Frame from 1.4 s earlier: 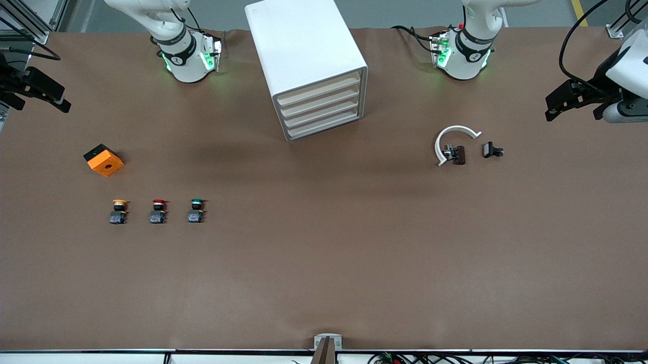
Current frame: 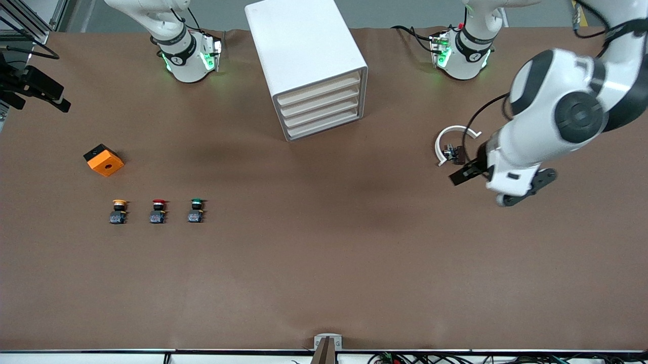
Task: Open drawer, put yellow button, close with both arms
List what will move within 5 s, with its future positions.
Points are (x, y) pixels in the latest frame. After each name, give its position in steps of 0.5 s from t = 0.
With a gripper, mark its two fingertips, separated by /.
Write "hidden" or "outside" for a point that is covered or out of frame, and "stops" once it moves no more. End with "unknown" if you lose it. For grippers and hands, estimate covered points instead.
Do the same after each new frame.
yellow push button: (118, 211) (118, 211) (118, 211) (118, 211) (118, 211) (118, 211) (118, 211) (118, 211) (117, 211) (113, 209) (136, 189)
white drawer: (311, 59) (311, 59) (311, 59) (311, 59) (311, 59) (311, 59) (311, 59) (311, 59) (315, 76) (322, 95) (326, 105)
robot's left gripper: (460, 176)/(489, 159) (400, 176)/(414, 149) (364, 156)/(365, 127) (340, 138)/(340, 111) (336, 112)/(336, 88) (329, 104)/(329, 86) (324, 97)/(323, 82) (323, 89)/(322, 85) (326, 101)/(326, 98) (334, 120)/(333, 117) (343, 132)/(342, 129)
robot's right gripper: (25, 111)/(67, 113) (29, 117)/(71, 119) (65, 159)/(101, 162) (95, 192)/(127, 195) (90, 209)/(120, 212) (91, 224)/(119, 223) (98, 225)/(125, 223) (99, 221)/(126, 220) (106, 218)/(125, 217) (109, 217)/(121, 217) (117, 202)/(130, 204)

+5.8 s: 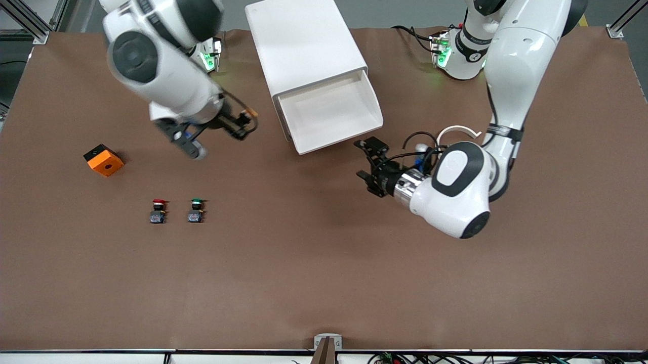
yellow push button: (244, 121) (304, 96) (338, 101) (339, 109) (340, 113) (340, 112) hidden hidden hidden hidden hidden
white drawer: (329, 110) (329, 110) (329, 110) (329, 110) (329, 110) (329, 110) (321, 89) (313, 66) (312, 63) stops
robot's left gripper: (357, 170)/(355, 142) (389, 197)/(393, 165) (396, 208)/(414, 182) (380, 205)/(403, 185) (359, 184)/(383, 168) (338, 158)/(362, 143) (320, 133)/(345, 120) (311, 113)/(336, 101) (307, 105)/(332, 94) (311, 122)/(337, 109) (381, 191)/(401, 170)
robot's right gripper: (231, 126)/(242, 136) (295, 99)/(305, 110) (327, 101)/(336, 110) (329, 103)/(339, 116) (322, 103)/(343, 124) (271, 136)/(299, 153) (186, 165)/(221, 174) (116, 186)/(154, 186) (66, 179)/(108, 181) (44, 161)/(86, 166) (19, 135)/(59, 142)

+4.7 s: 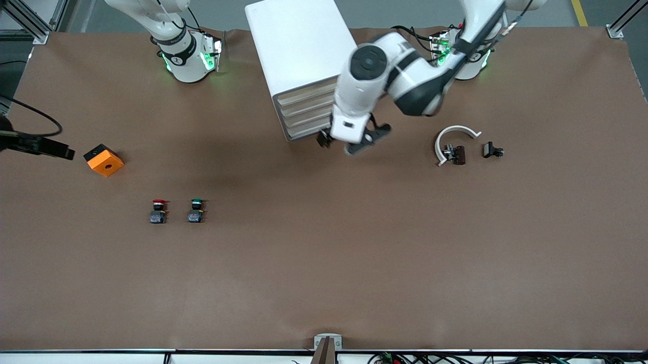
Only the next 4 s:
robot's left gripper: (328, 145)/(352, 130) (411, 207)/(431, 184) (491, 220)/(517, 201) (546, 189)/(585, 179) (560, 136)/(606, 132) (550, 118)/(594, 115) (542, 111)/(585, 109) (548, 113)/(591, 111) (559, 118)/(602, 114)
robot's right gripper: (32, 152)/(72, 159) (20, 128)/(61, 134) (18, 110)/(60, 116) (23, 107)/(64, 112) (18, 108)/(59, 111) (12, 116)/(53, 119) stops

